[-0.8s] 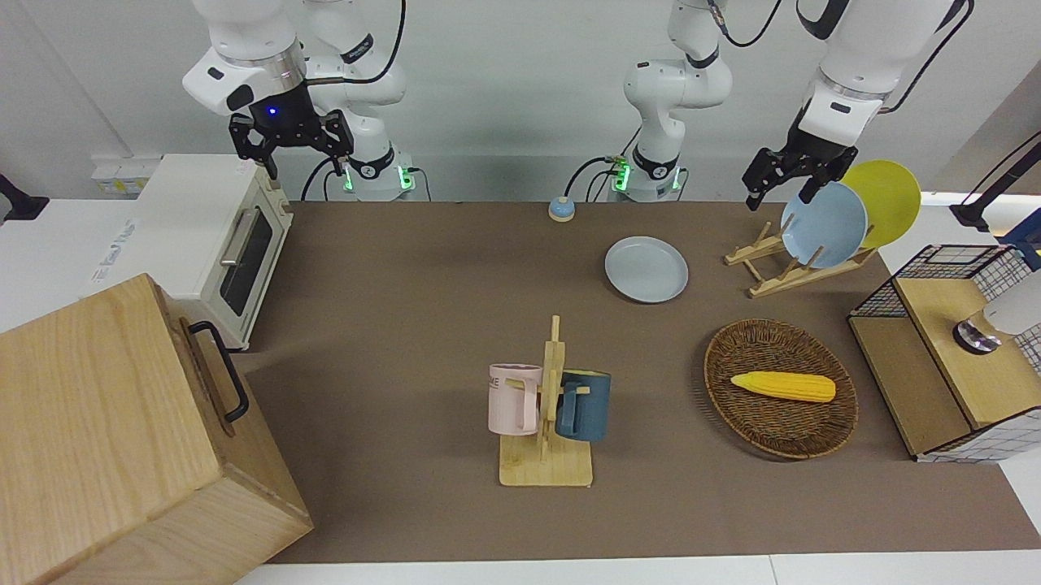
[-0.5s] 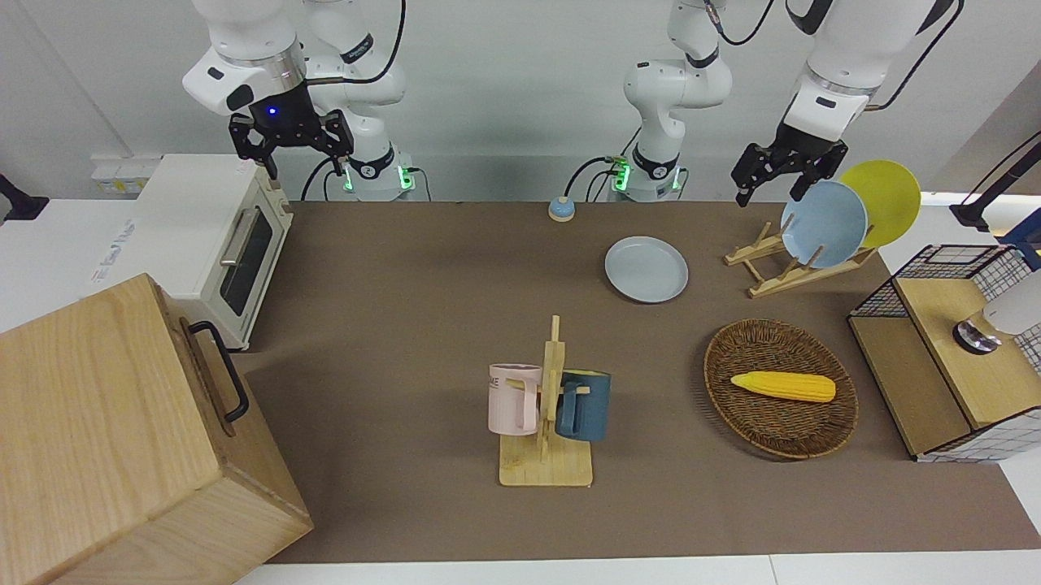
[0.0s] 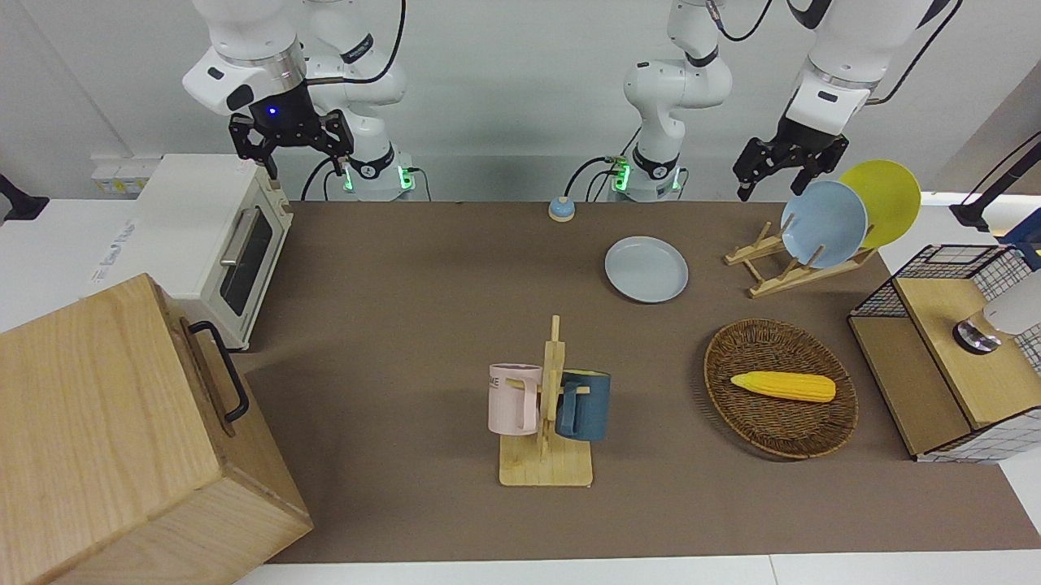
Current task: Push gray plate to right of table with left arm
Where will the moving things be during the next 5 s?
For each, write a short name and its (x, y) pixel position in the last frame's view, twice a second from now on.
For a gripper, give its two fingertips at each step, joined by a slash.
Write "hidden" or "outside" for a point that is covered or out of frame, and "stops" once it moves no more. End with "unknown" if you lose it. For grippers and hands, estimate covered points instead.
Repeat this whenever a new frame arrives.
gray plate: (646, 270) (646, 270) (646, 270) (646, 270) (646, 270) (646, 270) (645, 270) (644, 269) (641, 268) (629, 269) (609, 272)
right gripper: (743, 200)/(795, 195) (731, 215)/(780, 209) (709, 238)/(753, 232) (689, 256)/(726, 251) (676, 261)/(709, 257) (672, 261)/(701, 258) (669, 260)/(693, 259) (672, 260)/(687, 260) (673, 260)/(680, 262) (660, 261)/(667, 263) (641, 263)/(647, 264)

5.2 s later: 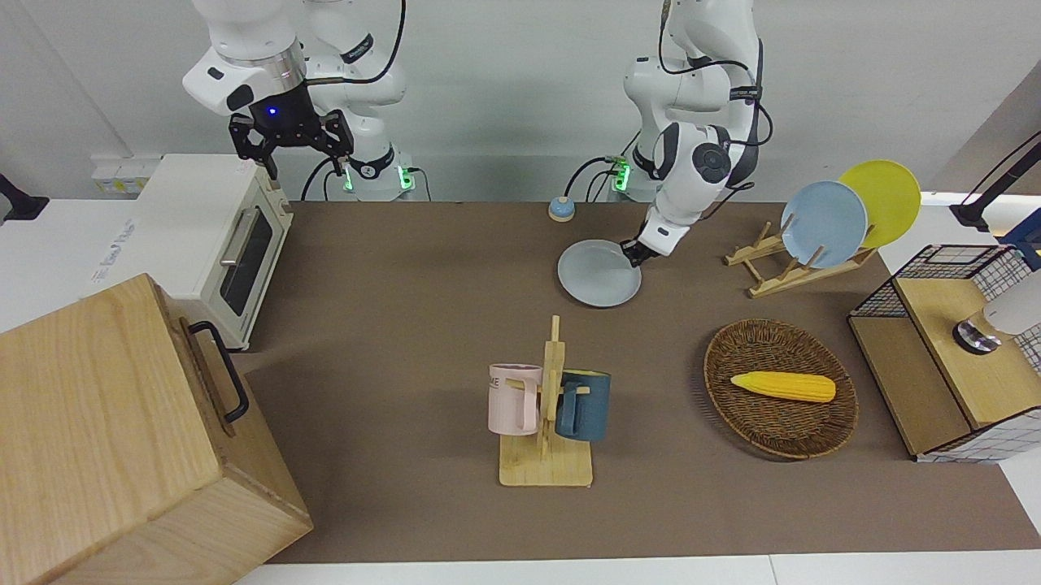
gray plate: (599, 273) (559, 274) (531, 278) (505, 282) (481, 286) (475, 287) (470, 287) stops
right gripper: (631, 263)/(638, 265) (591, 265)/(598, 266) (564, 268)/(571, 270) (538, 272)/(545, 273) (515, 275)/(523, 277) (512, 279)/(533, 279) (508, 283)/(542, 281) (509, 287)/(553, 284) (557, 289)/(601, 284) (675, 272)/(721, 265) (716, 239)/(764, 231)

